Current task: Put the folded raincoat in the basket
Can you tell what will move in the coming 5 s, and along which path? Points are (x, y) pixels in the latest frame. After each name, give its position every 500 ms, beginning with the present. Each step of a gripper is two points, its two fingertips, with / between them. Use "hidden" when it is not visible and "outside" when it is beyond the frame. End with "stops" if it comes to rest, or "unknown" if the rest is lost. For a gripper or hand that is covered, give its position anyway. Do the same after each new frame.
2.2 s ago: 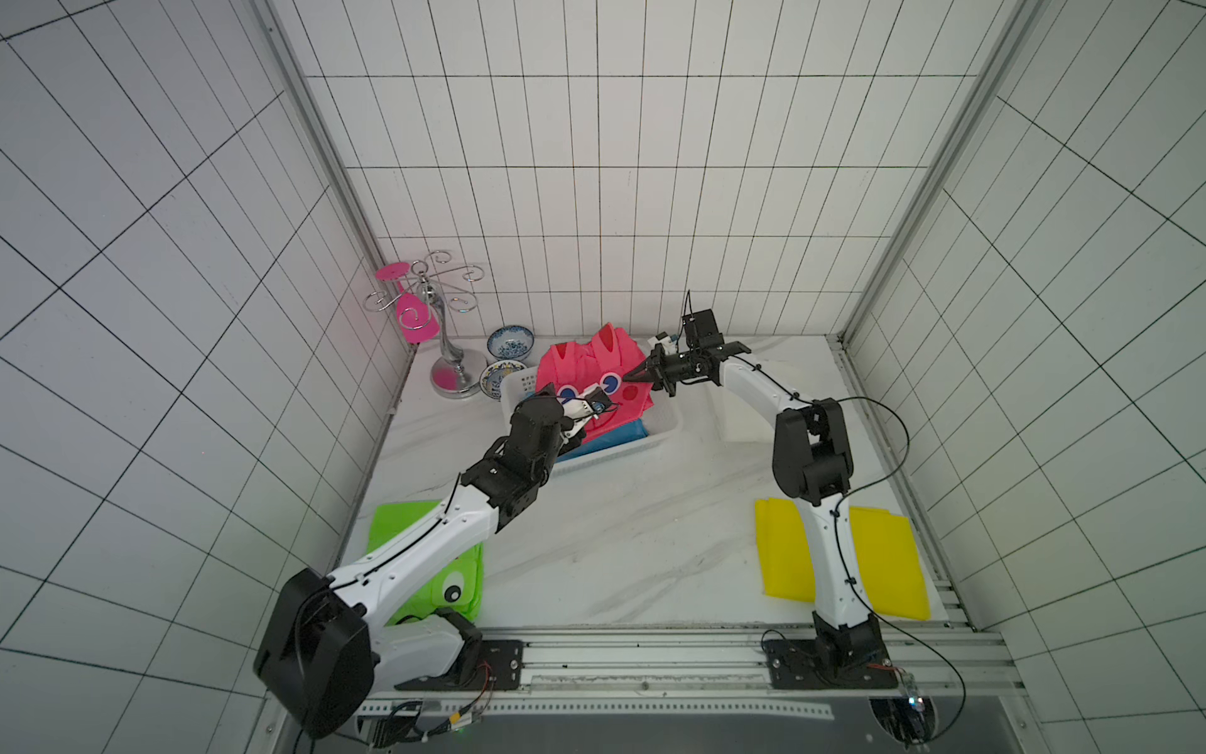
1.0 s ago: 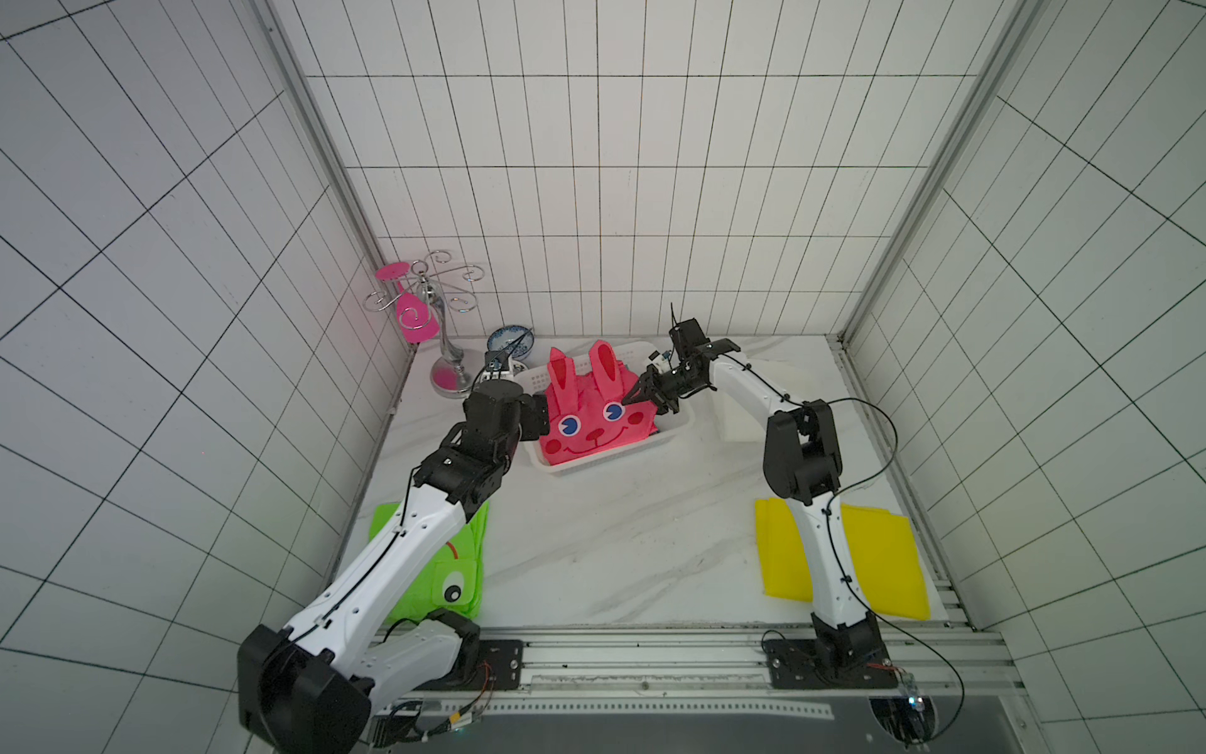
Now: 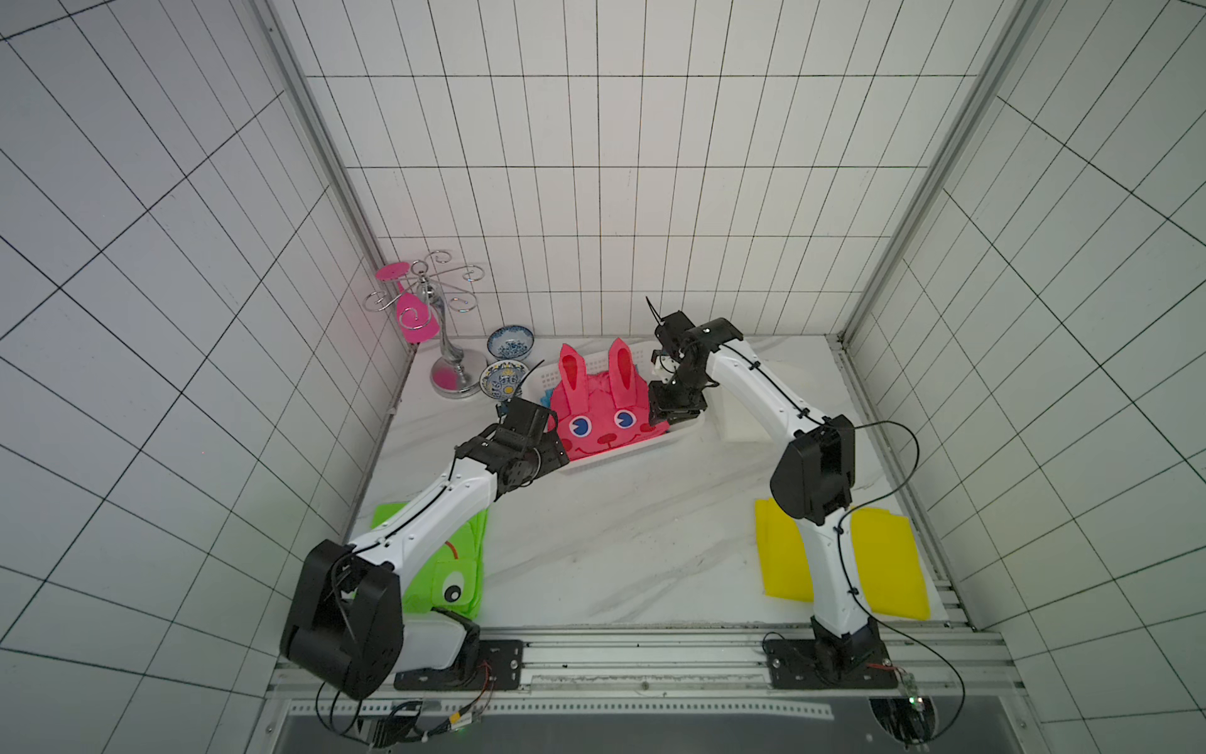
folded yellow raincoat: (840, 556) (840, 556) (840, 556) (840, 556) (840, 556) (828, 557) (768, 564) (730, 556) (724, 554) (686, 547) (665, 549)
robot's left gripper: (523, 468)/(559, 451) (524, 469)/(558, 454) (517, 469)/(550, 457) (506, 463)/(541, 452) (538, 436)/(575, 428) (568, 502)/(605, 502) (539, 537)/(580, 529) (536, 547)/(575, 535) (581, 541)/(620, 537) (564, 537)/(604, 528) (552, 551)/(594, 539)
robot's right gripper: (651, 423)/(668, 422) (645, 441)/(653, 439) (660, 441)/(665, 439) (651, 428)/(667, 423) (737, 457)/(765, 460) (762, 544)/(786, 556) (688, 537)/(708, 543) (637, 530)/(656, 530) (768, 529)/(798, 548) (720, 522)/(741, 531) (725, 517)/(748, 527)

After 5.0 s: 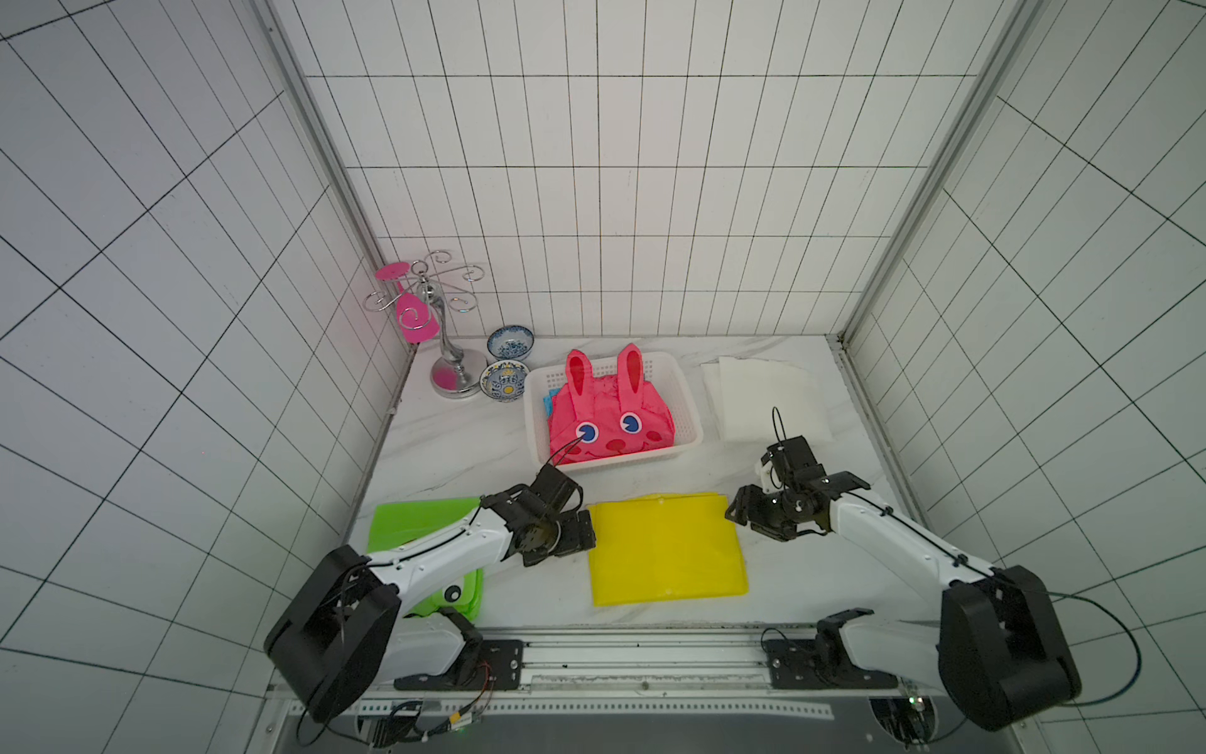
folded yellow raincoat: (665, 549) (665, 549) (649, 538) (638, 524) (627, 497) (617, 428) (623, 417) stops
robot's left gripper: (552, 551)/(594, 539) (582, 536)/(616, 526) (593, 536)/(598, 535) (587, 524)/(588, 524) (568, 488)/(568, 488) (562, 409)/(563, 409) (573, 403)/(573, 403) (565, 402)/(570, 401) (552, 387)/(570, 385) (570, 392)/(590, 392) (568, 451)/(589, 452)
robot's right gripper: (725, 517)/(748, 527) (715, 534)/(735, 543) (700, 536)/(703, 537) (698, 523)/(698, 523) (692, 483)/(692, 483) (681, 414)/(681, 414) (677, 396)/(677, 396) (668, 400)/(668, 400) (668, 389)/(680, 394) (722, 378)/(742, 385) (727, 406)/(754, 409)

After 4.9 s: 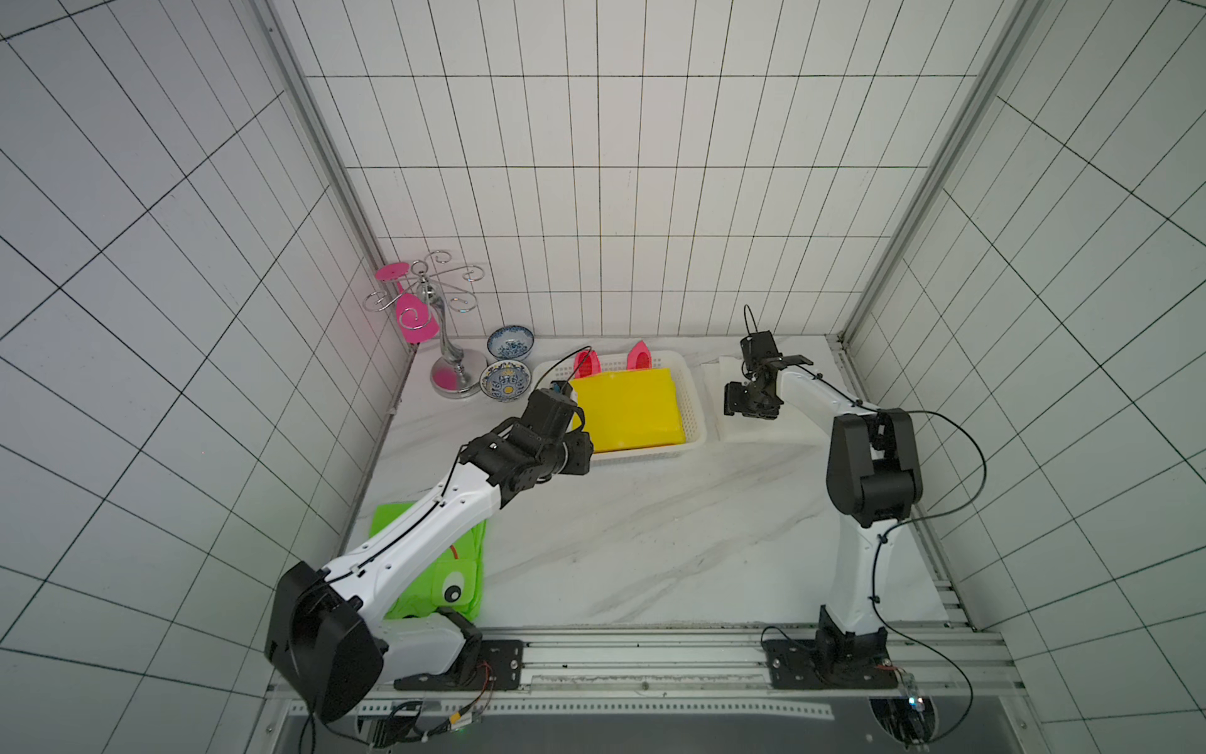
folded white raincoat: (767, 402) (764, 416) (759, 476) (756, 498) (756, 500) (757, 498) (760, 496) (765, 496) (763, 497) (747, 510) (716, 547)
robot's left gripper: (569, 447)/(591, 448) (561, 456)/(583, 457) (565, 471)/(588, 472) (574, 516)/(597, 515) (588, 516)/(610, 515) (628, 539)/(651, 544) (660, 524)/(683, 530) (675, 520)/(699, 527) (667, 514)/(693, 520) (654, 514)/(680, 517) (621, 534)/(647, 534)
robot's right gripper: (728, 408)/(755, 411) (721, 426)/(743, 429) (714, 505)/(737, 512) (702, 549)/(730, 556) (746, 489)/(777, 501) (767, 474)/(789, 486) (779, 468)/(803, 483) (789, 453)/(814, 470) (788, 437)/(815, 450) (759, 458)/(778, 474) (718, 489)/(735, 507)

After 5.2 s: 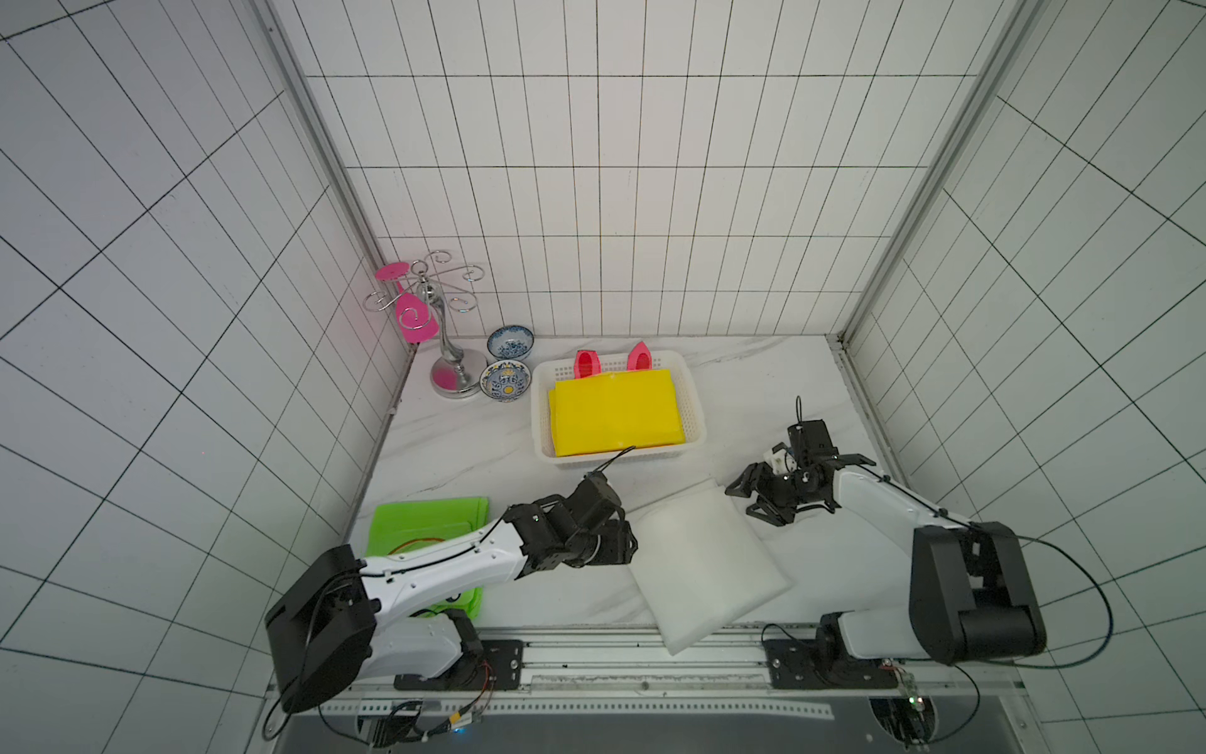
folded white raincoat: (703, 562) (703, 562) (688, 567) (688, 567) (688, 567) (692, 566) (698, 563) (697, 560) (692, 558) (690, 557) (679, 552)
robot's left gripper: (606, 547)/(636, 545) (612, 564)/(640, 560) (600, 537)/(621, 528) (589, 538)/(613, 529) (580, 593)/(608, 588) (594, 593)/(620, 588) (625, 556)/(625, 556) (616, 544)/(616, 544) (604, 548)/(624, 542) (605, 541)/(625, 535) (611, 531)/(611, 531)
robot's right gripper: (726, 492)/(745, 511) (730, 516)/(753, 533) (701, 520)/(721, 537) (719, 507)/(744, 515) (712, 519)/(740, 517) (731, 503)/(757, 507) (730, 492)/(757, 498) (729, 502)/(758, 508) (719, 513)/(749, 519) (700, 496)/(722, 505) (694, 501)/(696, 502)

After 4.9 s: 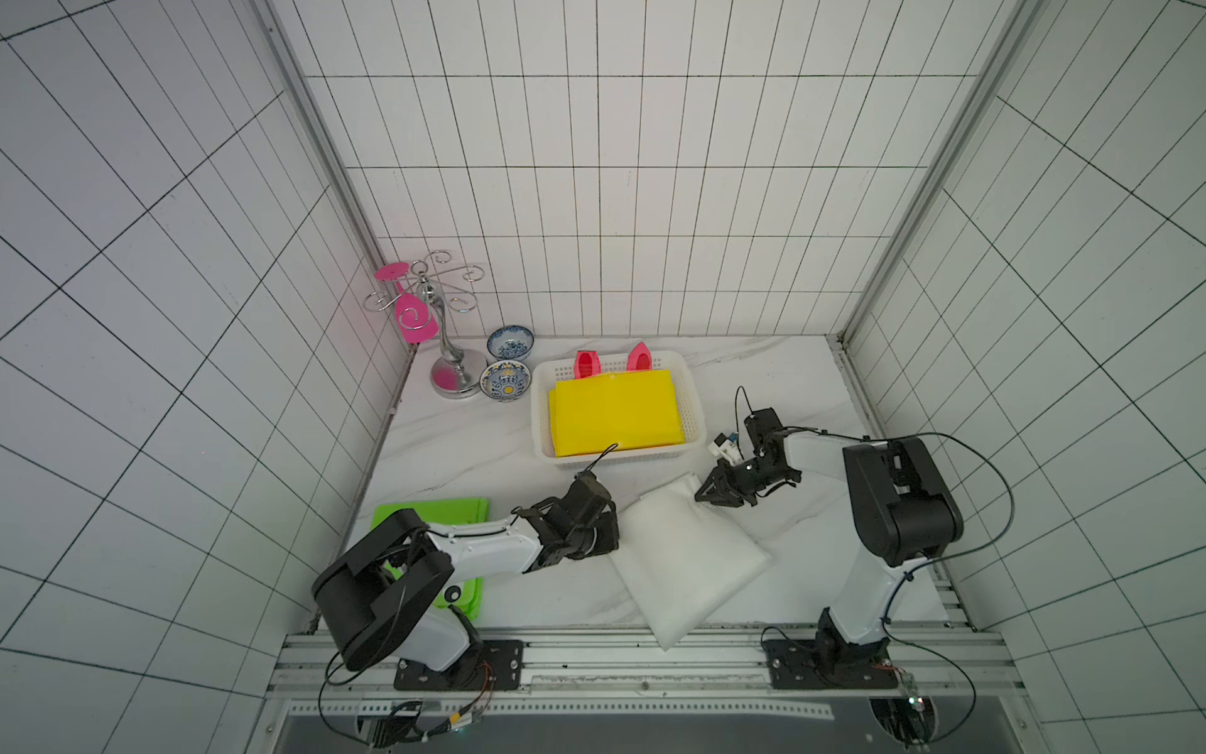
folded white raincoat: (684, 556) (667, 539) (631, 483) (635, 443) (631, 418) (623, 407) stops
robot's left gripper: (616, 535)/(616, 535) (603, 510)/(603, 510) (578, 452)/(578, 452) (573, 394)/(573, 394) (576, 387)/(576, 387) (569, 372)/(570, 372) (550, 367)/(567, 368) (523, 352)/(546, 346) (404, 492)/(423, 470) (389, 573)/(394, 550) (402, 580)/(406, 562)
robot's right gripper: (695, 499)/(699, 502) (691, 484)/(692, 484) (684, 445)/(684, 445) (676, 384)/(676, 384) (668, 382)/(669, 382) (661, 370)/(661, 370) (663, 366)/(671, 371) (674, 352)/(689, 356) (572, 475)/(588, 457) (508, 540)/(515, 513) (523, 552)/(527, 525)

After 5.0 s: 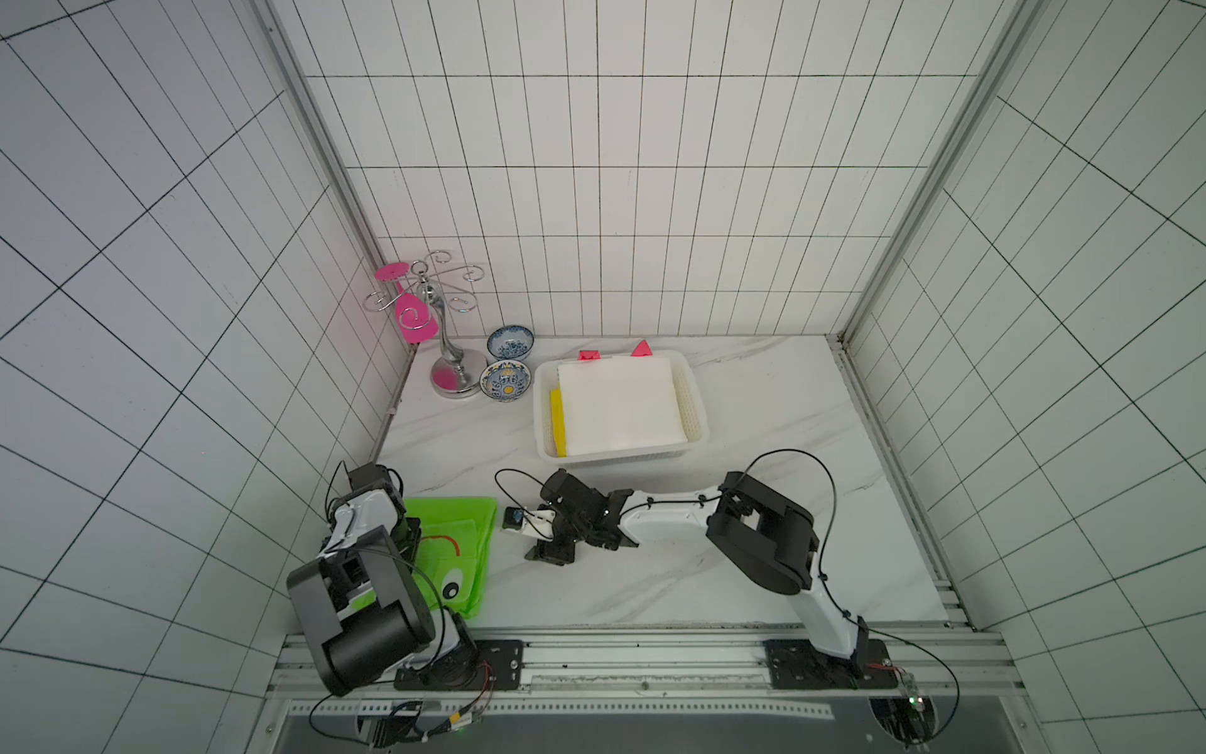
green frog raincoat: (426, 558) (509, 554) (511, 552) (512, 553) (523, 556) (543, 556) (542, 554) (541, 554) (590, 539) (578, 527) (567, 528)
robot's left gripper: (405, 579)/(410, 560) (485, 564)/(494, 543) (458, 543)/(471, 517) (440, 554)/(460, 524) (480, 534)/(503, 512) (531, 511)/(556, 498) (476, 491)/(511, 463) (436, 565)/(463, 523) (471, 568)/(503, 532) (518, 548)/(551, 520) (488, 537)/(523, 508)
robot's right gripper: (528, 554)/(531, 527) (591, 563)/(596, 533) (599, 569)/(599, 537) (561, 561)/(558, 531) (593, 595)/(588, 567) (612, 556)/(622, 526) (603, 538)/(621, 517) (599, 542)/(618, 533) (647, 532)/(648, 532) (628, 557)/(634, 559) (615, 541)/(631, 539)

